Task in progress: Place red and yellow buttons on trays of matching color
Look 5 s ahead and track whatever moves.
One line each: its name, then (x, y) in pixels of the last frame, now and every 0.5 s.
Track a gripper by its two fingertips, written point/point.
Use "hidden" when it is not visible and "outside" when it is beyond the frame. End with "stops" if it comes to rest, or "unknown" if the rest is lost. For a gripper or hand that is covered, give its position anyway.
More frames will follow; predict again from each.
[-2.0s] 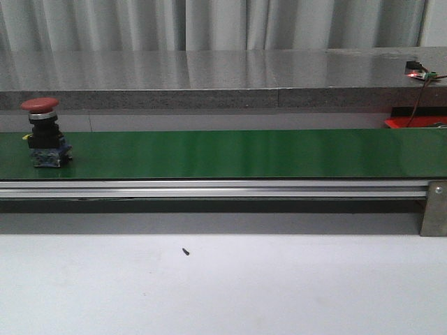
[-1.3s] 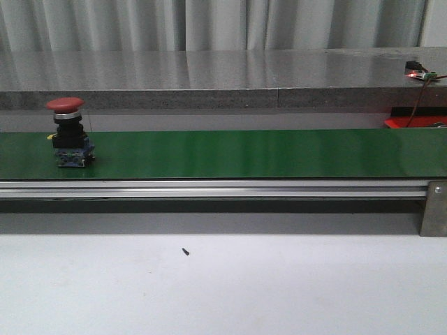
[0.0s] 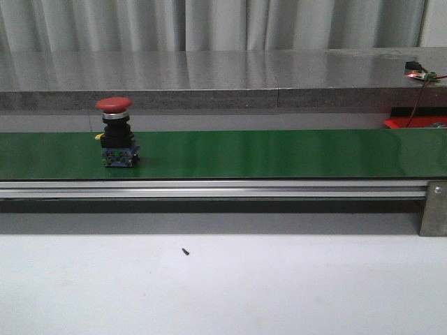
red mushroom push button: (117, 133) (136, 133) (154, 133) (173, 133) (192, 133) (211, 132) (230, 132) (249, 132) (276, 122) (312, 98) (333, 83)
red mushroom push button: hidden hidden hidden (3, 142) (13, 137) (25, 133) (43, 133) (62, 132) (80, 132) (96, 132) (113, 132)
robot's right gripper: outside outside outside outside outside outside (348, 64)/(382, 62) (273, 88)/(309, 85) (256, 112)/(286, 108) (262, 105)/(284, 102) (377, 56)/(401, 56)

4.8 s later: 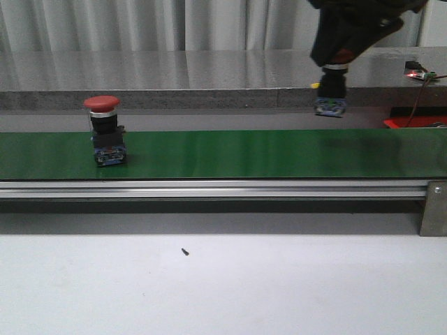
red mushroom push button: (106, 132) (124, 131) (142, 131) (161, 131) (182, 131) (202, 131) (222, 131) (241, 131) (260, 130) (277, 130) (291, 130)
robot's right gripper: (323, 63)/(346, 63) (445, 44)/outside outside outside (445, 117)/outside (446, 75)/outside (394, 38)/(427, 41) (345, 62)/(375, 63) (316, 81)/(336, 82) (287, 98)/(308, 104) (282, 102)/(301, 105)

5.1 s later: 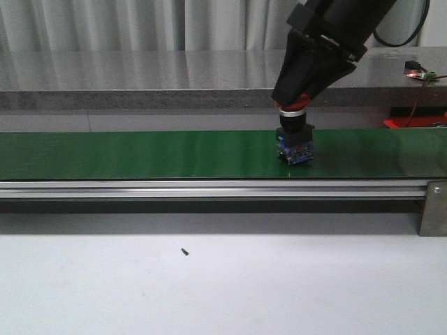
red mushroom push button: (294, 130) (301, 112) (402, 83) hidden hidden hidden hidden hidden hidden hidden hidden
robot's right gripper: (285, 102)/(299, 105) (290, 88)/(304, 90) (376, 45)/(393, 50) outside outside outside outside outside outside outside outside

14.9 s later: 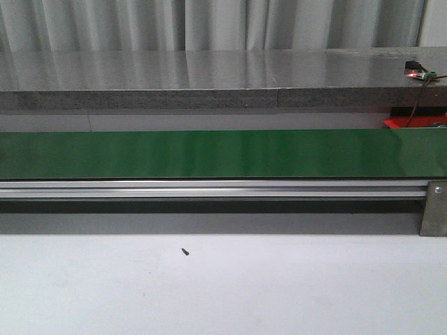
red mushroom push button: hidden hidden (4, 133) (15, 130) (34, 130) (52, 130) (68, 130) (85, 129) (103, 129) (120, 129) (137, 129)

